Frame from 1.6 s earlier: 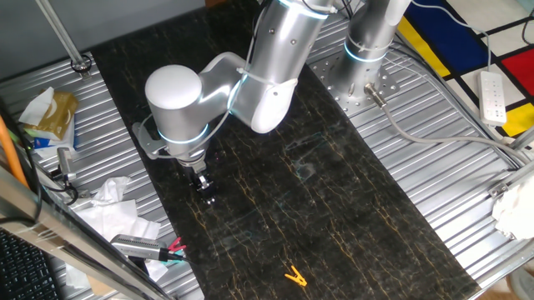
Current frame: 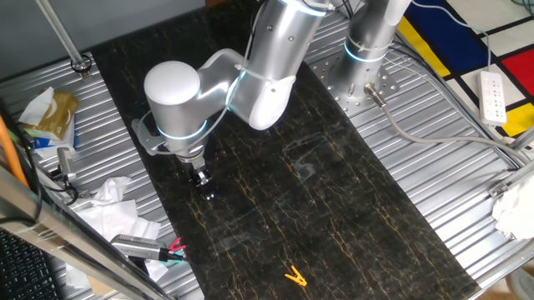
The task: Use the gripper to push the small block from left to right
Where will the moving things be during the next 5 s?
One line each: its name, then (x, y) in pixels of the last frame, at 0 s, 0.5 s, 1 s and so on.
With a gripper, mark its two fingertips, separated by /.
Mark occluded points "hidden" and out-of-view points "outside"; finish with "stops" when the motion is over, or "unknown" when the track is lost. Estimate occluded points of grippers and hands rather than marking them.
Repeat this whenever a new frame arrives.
gripper: (206, 196)/(192, 175) (206, 196)/(192, 176) (205, 199)/(193, 179) (206, 203)/(193, 182) (206, 205)/(194, 184) (207, 210)/(195, 188) (209, 214)/(197, 192) (211, 212)/(199, 191) (212, 212)/(201, 190) (213, 217)/(204, 195) (215, 220)/(205, 198)

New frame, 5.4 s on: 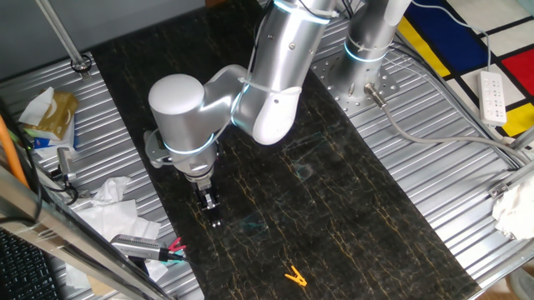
gripper: (216, 223)/(207, 200) (217, 227)/(209, 204) (220, 234)/(212, 210) (222, 238)/(214, 214) (221, 236)/(212, 211) (221, 231)/(212, 207) (224, 230)/(216, 206) (225, 234)/(218, 210) (227, 239)/(220, 214) (226, 245)/(220, 219) (227, 251)/(222, 225)

